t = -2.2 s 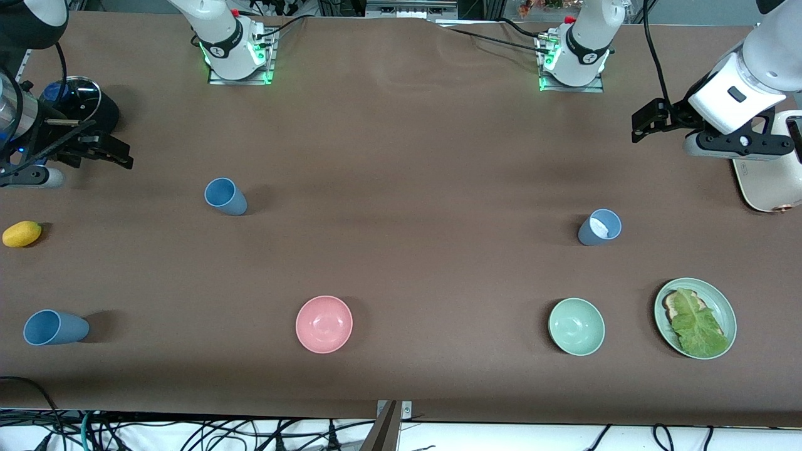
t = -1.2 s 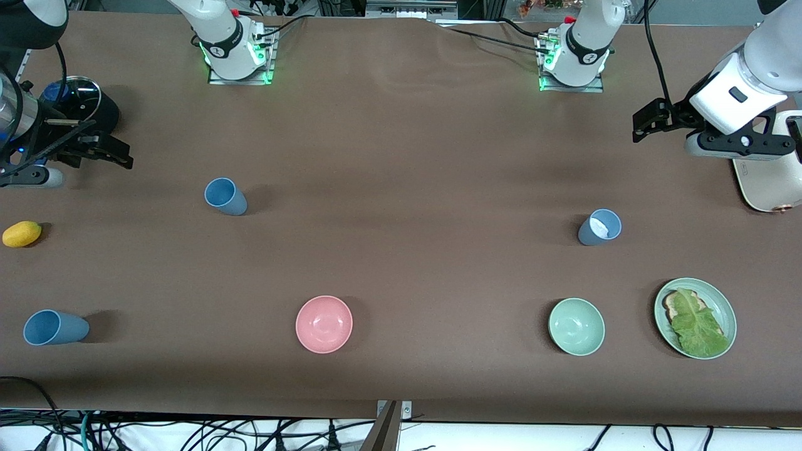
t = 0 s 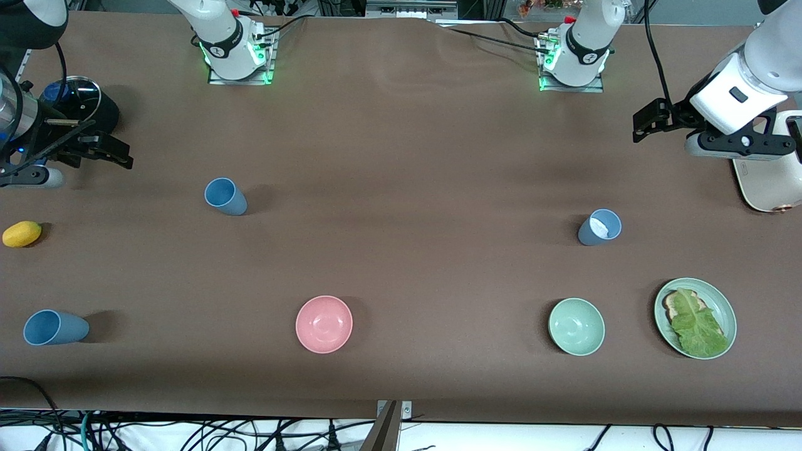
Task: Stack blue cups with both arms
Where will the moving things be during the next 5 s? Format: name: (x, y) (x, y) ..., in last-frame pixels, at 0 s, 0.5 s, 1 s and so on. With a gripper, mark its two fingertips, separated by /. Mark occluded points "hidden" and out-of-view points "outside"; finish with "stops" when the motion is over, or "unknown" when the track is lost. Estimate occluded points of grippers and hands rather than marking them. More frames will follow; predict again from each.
blue cup: (226, 197) (226, 197) (226, 197) (226, 197) (226, 197) (226, 197) (226, 197) (226, 197) (227, 197) (225, 197) (251, 201)
blue cup with pale interior: (600, 227) (600, 227) (600, 227) (600, 227) (600, 227) (600, 227) (596, 226) (582, 225) (504, 213) (446, 220) (422, 220)
robot's left gripper: (636, 137)/(686, 141) (638, 137)/(687, 141) (637, 136)/(686, 139) (651, 160)/(698, 163) (626, 211)/(666, 218) (606, 220)/(641, 230) (604, 226)/(622, 231) (595, 229)/(596, 230) (513, 213)/(515, 213) (454, 222)/(456, 222) (428, 220)/(430, 220)
robot's right gripper: (81, 163)/(129, 165) (81, 163)/(129, 165) (81, 163)/(129, 165) (82, 163)/(129, 165) (108, 175)/(152, 175) (147, 198)/(185, 198) (173, 201)/(208, 200) (182, 196)/(215, 194) (193, 196)/(218, 194) (207, 196)/(209, 196) (217, 200)/(220, 201)

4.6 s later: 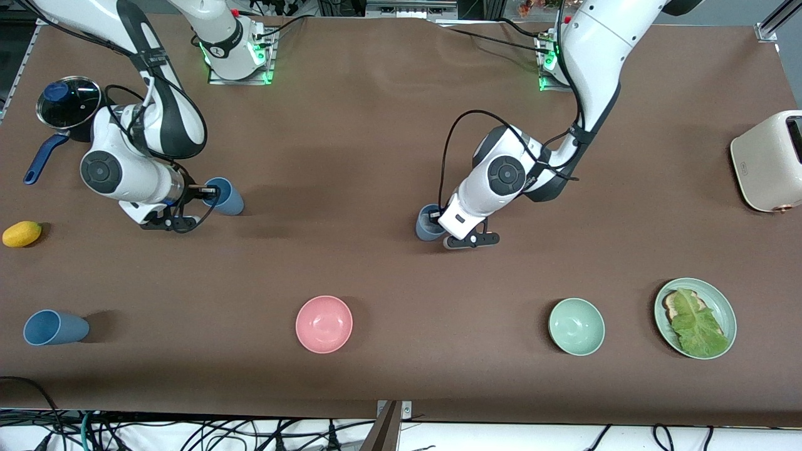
blue cup: (224, 197) (262, 203) (310, 205) (370, 200) (398, 200) (410, 202) (410, 207) stops
blue cup with pale interior: (432, 223) (418, 219) (409, 217) stops
robot's left gripper: (444, 223)/(446, 222) (423, 218)/(428, 217) (427, 212)/(456, 209) (493, 183)/(534, 179) (556, 169)/(602, 175) (631, 149)/(677, 153) stops
robot's right gripper: (206, 196)/(208, 196) (232, 200)/(234, 200) (294, 200)/(296, 201) (364, 187)/(366, 189) (397, 188)/(398, 190) (397, 191)/(399, 193) (398, 195)/(400, 197) (396, 196)/(406, 205) (353, 188)/(384, 210) (266, 193)/(303, 208) (216, 198)/(257, 209)

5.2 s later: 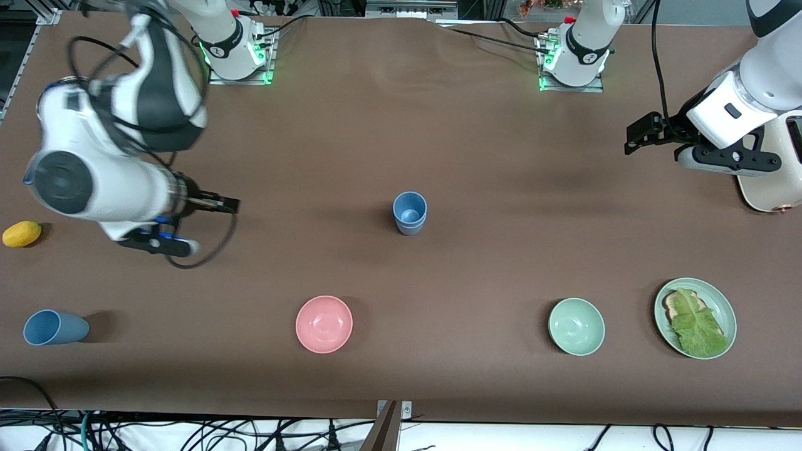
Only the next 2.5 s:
robot's right gripper: (190, 196)/(232, 205) (112, 175)/(155, 177) (73, 135)/(123, 137) (84, 137)/(133, 139) (88, 142)/(136, 145) (88, 142)/(137, 145)

